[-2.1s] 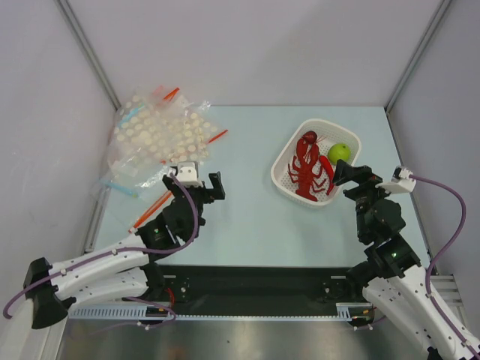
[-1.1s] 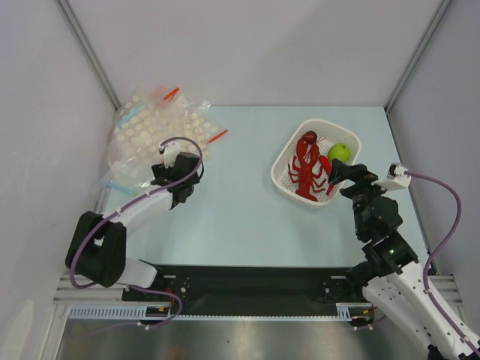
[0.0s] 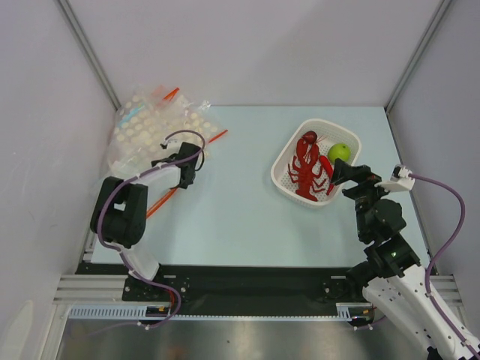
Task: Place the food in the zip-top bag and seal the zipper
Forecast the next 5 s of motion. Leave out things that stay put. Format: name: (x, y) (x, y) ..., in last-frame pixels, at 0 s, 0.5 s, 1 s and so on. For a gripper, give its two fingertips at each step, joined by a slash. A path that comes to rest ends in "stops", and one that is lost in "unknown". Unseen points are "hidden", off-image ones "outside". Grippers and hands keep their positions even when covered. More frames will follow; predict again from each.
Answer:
clear zip-top bag with orange zipper: (140, 187) (140, 187) (141, 188) (158, 188) (184, 184) (197, 183) (205, 182) (206, 181) (208, 180) (215, 177) (222, 175)
robot's left gripper: (157, 186)/(178, 182) (161, 190)/(183, 187) (168, 186)/(177, 186) (194, 179)/(194, 179) (214, 173)/(214, 173) (219, 176)/(219, 176) (222, 177)/(222, 177) (223, 177)/(223, 177) (224, 178)/(224, 178) (229, 180)/(229, 180) (227, 183)/(243, 187)
robot's right gripper: (338, 159)/(360, 170) (339, 159)/(360, 170) (339, 159)/(360, 170) (333, 158)/(354, 167) (271, 179)/(287, 175) (234, 206)/(245, 195) (228, 203)/(236, 195) (228, 203)/(237, 194) (229, 201)/(239, 191) (236, 192)/(239, 189) (241, 185)/(241, 185)

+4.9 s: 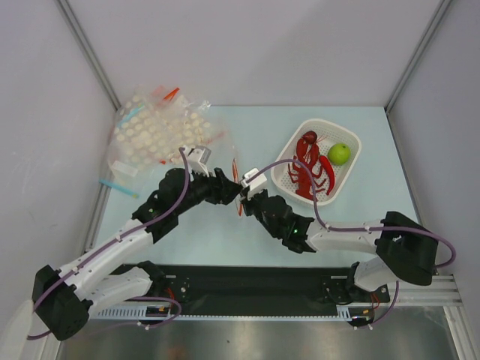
clear zip-top bag with orange zipper: (221, 175) (233, 174) (246, 173) (242, 173) (238, 174) (235, 174) (239, 175) (240, 174) (239, 174) stops
robot's left gripper: (228, 183)/(243, 187) (230, 185)/(245, 190) (229, 183)/(241, 186) (229, 182)/(232, 183) (222, 175)/(222, 175) (231, 175)/(231, 175) (238, 186)/(238, 186) (239, 182)/(239, 182) (231, 179)/(244, 181) (236, 178)/(236, 178) (232, 180)/(232, 180)
robot's right gripper: (240, 187)/(240, 187) (245, 180)/(245, 180) (243, 183)/(243, 183) (244, 183)/(244, 183) (245, 181)/(245, 181) (251, 178)/(251, 178) (255, 178)/(262, 177) (250, 186)/(251, 186) (254, 185)/(254, 185) (251, 186)/(256, 185) (261, 179)/(273, 178)

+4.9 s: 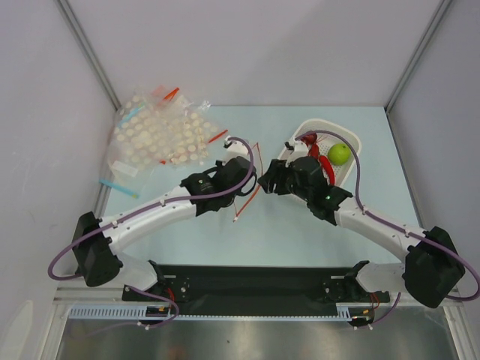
clear zip-top bag with orange zipper: (238, 177) (233, 177) (231, 177) (231, 176) (230, 176) (230, 175) (229, 175) (229, 175) (229, 175) (227, 174) (221, 171)
red toy lobster: (306, 169) (306, 169) (306, 169) (306, 169) (306, 169) (306, 169) (310, 170) (310, 161) (302, 169) (282, 174) (275, 177)
dark red fig: (310, 138) (310, 138) (310, 138) (310, 138) (310, 138) (310, 138) (309, 139) hidden (311, 156) stops
robot's left gripper: (232, 179)/(232, 179) (227, 178)/(227, 178) (227, 179)/(227, 179) (227, 176)/(227, 176) (226, 175)/(226, 175) (226, 175)/(226, 175) (225, 175)/(225, 175) (226, 175)/(226, 175) (226, 175)/(226, 175) (225, 174)/(225, 174) (218, 172)/(218, 172)
robot's right gripper: (260, 179)/(273, 178) (259, 178)/(279, 175) (290, 161)/(310, 164) (298, 166)/(316, 177) (299, 168)/(321, 175) (284, 174)/(308, 169) (301, 164)/(301, 164) (303, 154)/(303, 154) (301, 159)/(301, 159) (284, 165)/(284, 165) (282, 166)/(282, 166)

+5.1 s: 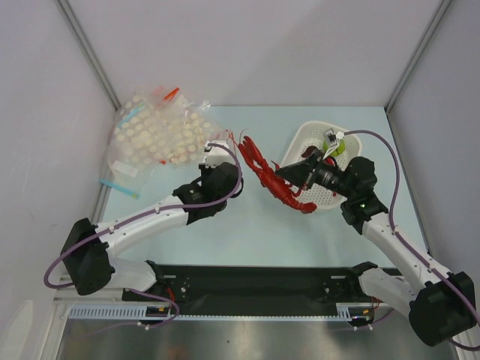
clear zip-top bag with orange zipper: (219, 169) (216, 167) (207, 169) stops
red toy lobster: (273, 178) (271, 180) (284, 183) (299, 187) (311, 190) (311, 191) (311, 191) (311, 191) (312, 190) (312, 187) (313, 184)
robot's left gripper: (214, 172)/(214, 172) (213, 168)/(213, 168) (201, 171)/(201, 171) stops
robot's right gripper: (276, 170)/(276, 170) (274, 172)/(274, 172) (277, 177)/(277, 177) (313, 168)/(313, 169) (322, 163)/(334, 178) (326, 163)/(341, 180) (311, 157)/(334, 167) (295, 172)/(321, 172) (296, 184)/(320, 181) (310, 180)/(314, 180) (316, 172)/(318, 172)

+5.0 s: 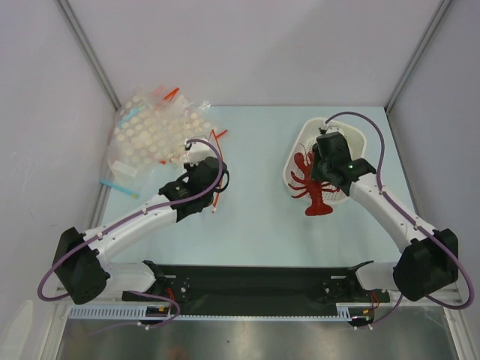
clear zip-top bag with orange zipper: (203, 170) (206, 171) (206, 171) (206, 171) (206, 171) (206, 171) (206, 171) (208, 172) (218, 179) (225, 185) (230, 189)
red toy lobster: (313, 184) (310, 179) (306, 185) (301, 190) (300, 191) (301, 192) (305, 193) (311, 192) (313, 183) stops
green apple: hidden (337, 143) (337, 144) (338, 145) (338, 145) (338, 145) (338, 145) (323, 145) (324, 139) (328, 142) (328, 151)
red chili pepper: hidden hidden (337, 169) (337, 170) (337, 170) (338, 171) (338, 172) (334, 174) (332, 170) (325, 167) (318, 166)
dark red fig: hidden hidden (317, 151) (317, 151) (317, 151) (318, 152) (319, 154) (303, 153) (306, 144) (308, 138) (310, 138)
robot's left gripper: (205, 172)/(205, 172) (207, 172)/(207, 172) (207, 172)/(207, 172) (207, 172)/(207, 172) (207, 172)/(207, 172) (207, 172)/(207, 172) (208, 172)/(208, 172) (209, 172)/(209, 172) (228, 180)/(228, 180) (233, 184)/(233, 184) (238, 187)/(238, 187)
robot's right gripper: (315, 172)/(317, 172) (314, 166)/(315, 166) (315, 176)/(317, 177) (314, 172)/(321, 178) (330, 157)/(347, 174) (319, 165)/(331, 184) (314, 174)/(316, 180) (325, 164)/(327, 169) (339, 155)/(341, 158) (331, 160)/(333, 164) (334, 160)/(335, 162)

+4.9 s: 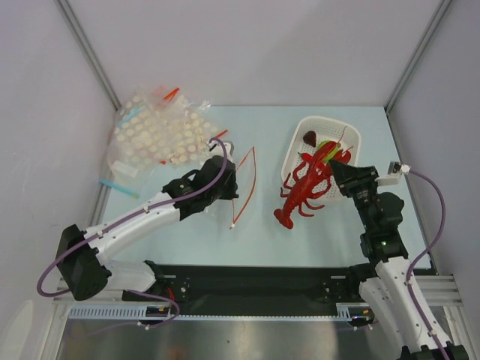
clear zip-top bag with orange zipper: (227, 187) (246, 201) (250, 204) (259, 207) (259, 204) (265, 205) (270, 199) (270, 194) (268, 191) stops
red toy lobster: (310, 181) (315, 179) (306, 183) (305, 181) (299, 174) (301, 172) (289, 179) (279, 186) (273, 185) (266, 186) (266, 188)
robot's left gripper: (236, 186)/(236, 186) (255, 199)/(255, 199) (260, 202)/(260, 202) (269, 204)/(269, 204) (279, 187)/(279, 187) (286, 188)/(286, 188) (284, 178)/(284, 178) (278, 174)/(278, 174) (277, 169)/(277, 169) (268, 162)/(268, 162) (267, 165)/(267, 165)
robot's right gripper: (331, 160)/(333, 163) (341, 160)/(343, 162) (332, 162)/(333, 164) (331, 162)/(333, 165) (322, 154)/(325, 158) (327, 154)/(330, 158) (306, 161)/(310, 165) (290, 167)/(295, 169) (284, 162)/(290, 164) (265, 168)/(270, 168) (263, 171)/(275, 170)

